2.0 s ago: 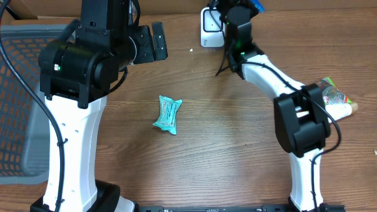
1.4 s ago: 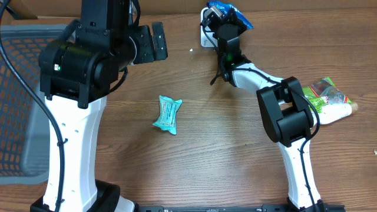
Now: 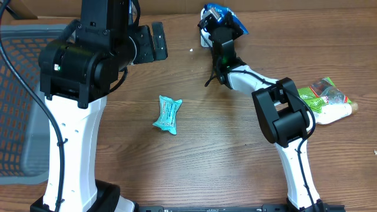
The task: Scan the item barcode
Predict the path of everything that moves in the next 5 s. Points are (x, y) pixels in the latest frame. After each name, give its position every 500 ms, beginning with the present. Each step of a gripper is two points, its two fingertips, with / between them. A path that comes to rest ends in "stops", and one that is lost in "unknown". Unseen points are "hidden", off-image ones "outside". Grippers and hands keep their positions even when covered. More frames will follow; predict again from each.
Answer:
blue snack packet: (226, 18) (217, 50) (235, 81) (285, 93) (292, 90) (287, 86) stops
teal wipes packet: (168, 115) (168, 115) (168, 115) (168, 115) (168, 115) (168, 115) (168, 115) (168, 115) (168, 115) (170, 116) (194, 112)
robot's left gripper: (122, 44)/(161, 37) (122, 44)/(161, 38) (122, 44)/(161, 38) (121, 44)/(161, 38) (122, 44)/(161, 37) (122, 44)/(161, 38) (122, 44)/(161, 37) (122, 44)/(161, 38) (113, 41)/(154, 37) (103, 44)/(145, 43) (95, 59)/(132, 58)
robot's right gripper: (229, 16)/(229, 16) (209, 47)/(209, 47) (242, 75)/(242, 75) (303, 85)/(304, 85) (305, 78)/(311, 91) (290, 65)/(299, 79) (217, 81)/(237, 86) (182, 85)/(207, 93) (162, 104)/(184, 110) (166, 111)/(178, 114) (183, 109)/(186, 110)

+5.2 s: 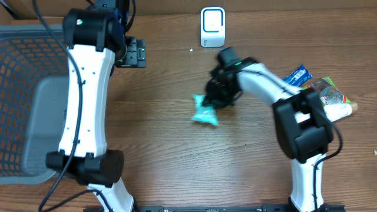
teal wipes packet: (206, 110) (224, 108) (226, 108) (227, 108) (230, 109) (233, 112) (228, 106) (218, 100) (193, 106) stops
robot's left gripper: (101, 61)/(137, 60) (116, 68)/(148, 68) (124, 65)/(154, 64) stops
robot's right gripper: (202, 106)/(205, 107) (221, 104)/(230, 104) (218, 95)/(235, 91) (213, 107)/(225, 104) (223, 108)/(234, 104) (232, 109)/(232, 109) (220, 100)/(220, 100) (222, 96)/(222, 96) (202, 96)/(202, 96) (179, 106)/(198, 101) (174, 105)/(181, 104)

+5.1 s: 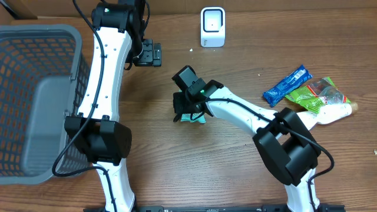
teal wipes packet: (192, 107) (209, 105) (213, 104) (212, 103) (211, 102) (212, 100) hidden (214, 103) (220, 98) (222, 97) (225, 100)
robot's right gripper: (177, 106)/(183, 106) (195, 99)/(202, 100) (194, 100)/(212, 97) (196, 106)/(212, 99) (207, 105)/(217, 99) (211, 106)/(221, 99) (218, 103)/(219, 102) (206, 94)/(207, 94) (210, 97)/(224, 100) (221, 86)/(237, 87) (222, 86)/(230, 85)

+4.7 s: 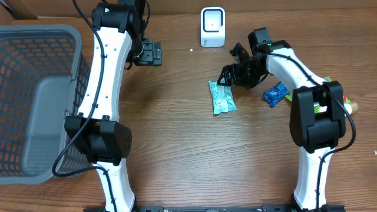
teal wipes packet: (222, 97) (227, 103) (231, 108) (233, 110) (232, 110) (228, 106) (221, 99) (218, 95) (218, 95) (215, 97) (213, 97)
robot's right gripper: (218, 84)/(233, 84) (228, 89)/(237, 89) (239, 101)/(259, 105) (239, 94)/(256, 94) (230, 118)/(230, 118) (225, 108)/(225, 108) (209, 98)/(214, 99) (215, 83)/(232, 84) (223, 87)/(243, 81) (218, 91)/(231, 86) (217, 99)/(223, 97)

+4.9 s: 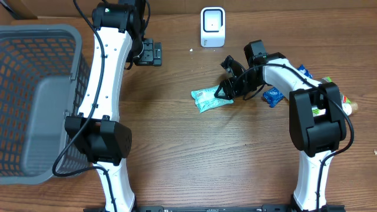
teal wipes packet: (212, 98) (219, 90) (225, 81) (230, 74) (231, 69) (222, 42) hidden hidden (226, 8) (225, 11) (222, 13)
robot's right gripper: (216, 98)/(224, 95) (220, 103)/(221, 103) (233, 90)/(233, 90) (244, 75)/(244, 75) (243, 69)/(243, 69) (234, 45)/(234, 45) (241, 5)/(241, 5) outside (231, 14)/(231, 14) (231, 12)/(231, 12) (225, 15)/(225, 15)

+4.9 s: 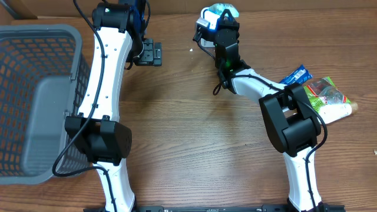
teal wipes packet: (223, 12) (217, 16) (212, 25) (223, 44) (265, 57) (291, 73) (312, 90) stops
robot's right gripper: (227, 14)/(227, 14) (223, 16)/(223, 16) (214, 25)/(214, 25) (212, 47)/(212, 47) (269, 61)/(269, 61) (338, 89)/(338, 89) (319, 77)/(338, 103) (313, 74)/(346, 89) (312, 107)/(347, 119) (305, 89)/(343, 96) (292, 103)/(330, 100)

